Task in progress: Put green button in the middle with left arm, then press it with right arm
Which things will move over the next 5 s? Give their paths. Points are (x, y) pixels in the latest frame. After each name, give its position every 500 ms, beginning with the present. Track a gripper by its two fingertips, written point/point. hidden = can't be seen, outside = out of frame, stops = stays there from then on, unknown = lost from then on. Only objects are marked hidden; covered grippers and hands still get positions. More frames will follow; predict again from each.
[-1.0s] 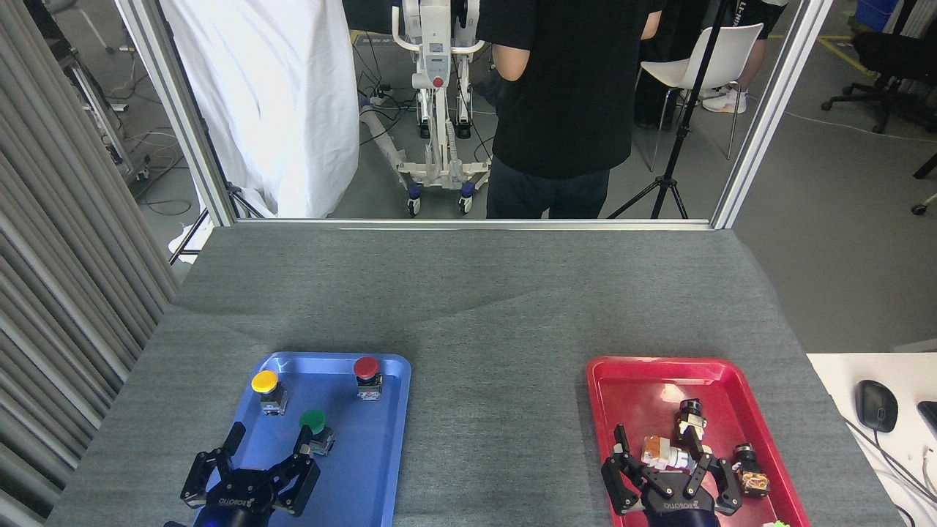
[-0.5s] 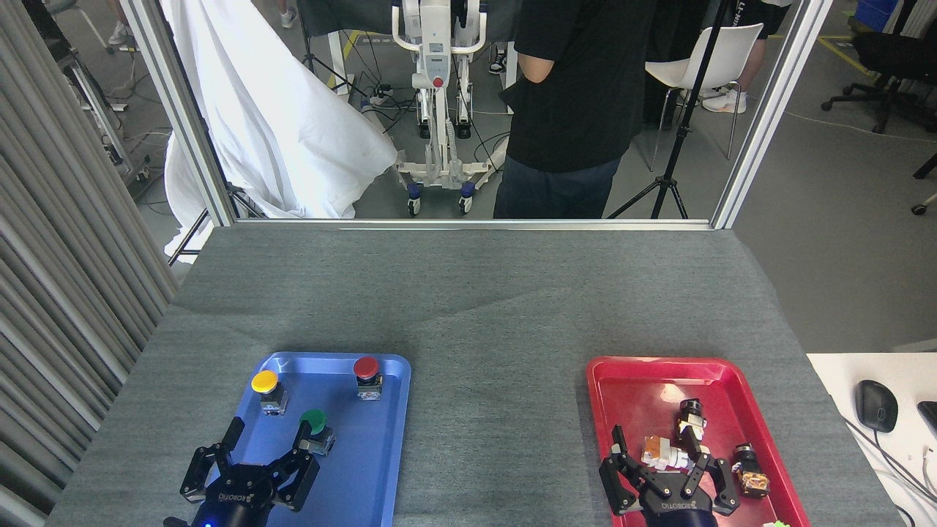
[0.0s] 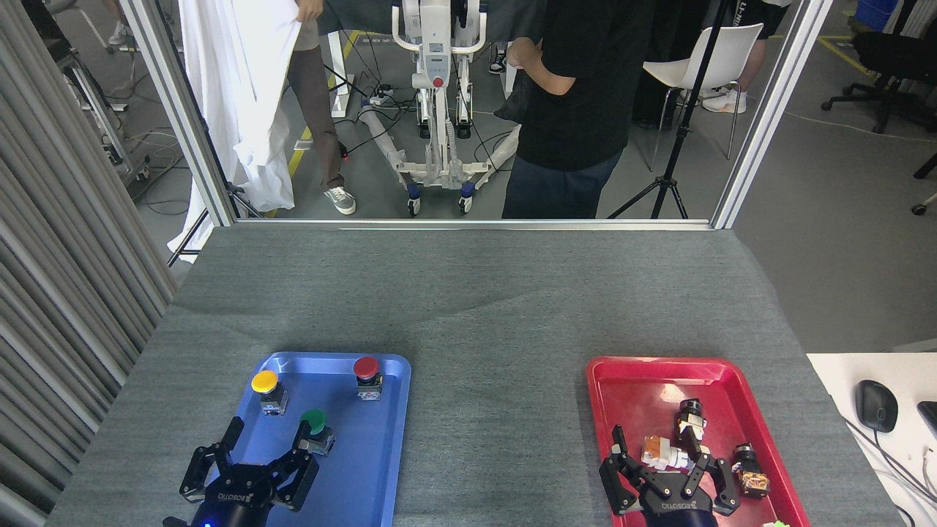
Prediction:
green push button: (316, 432) (316, 432) (316, 432) (316, 432) (316, 432) (316, 432) (317, 432) (334, 426) (419, 404) (502, 435) (501, 439)
robot's left gripper: (240, 415)/(302, 417) (240, 415)/(302, 418) (241, 415)/(302, 418) (244, 413)/(305, 416) (245, 420)/(305, 423) (274, 441)/(330, 449) (287, 432)/(339, 439) (330, 426)/(330, 426) (455, 389)/(455, 389) (502, 426)/(513, 434) (485, 402)/(534, 436)

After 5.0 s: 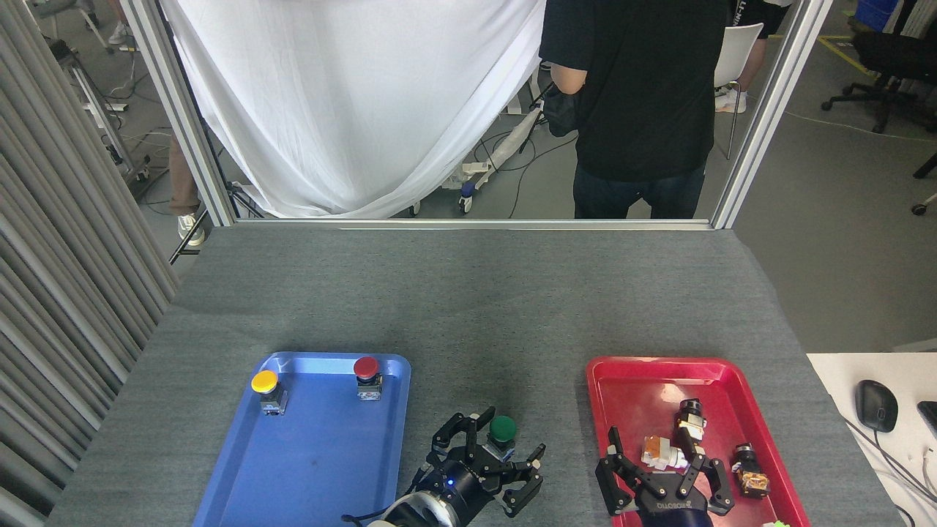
robot's left gripper: (486, 402)/(535, 436) (258, 433)/(322, 438) (248, 435)/(312, 439) (249, 434)/(312, 437) (249, 432)/(312, 435) (250, 431)/(314, 434) (251, 432)/(315, 435) (252, 428)/(315, 431) stops
robot's right gripper: (679, 429)/(615, 429) (617, 411)/(579, 413) (538, 404)/(538, 404) (511, 406)/(511, 406) (497, 420)/(497, 420) (502, 420)/(502, 420) (549, 387)/(505, 393) (653, 405)/(590, 407) (703, 427)/(638, 428) (714, 430)/(647, 430) (715, 433)/(649, 434)

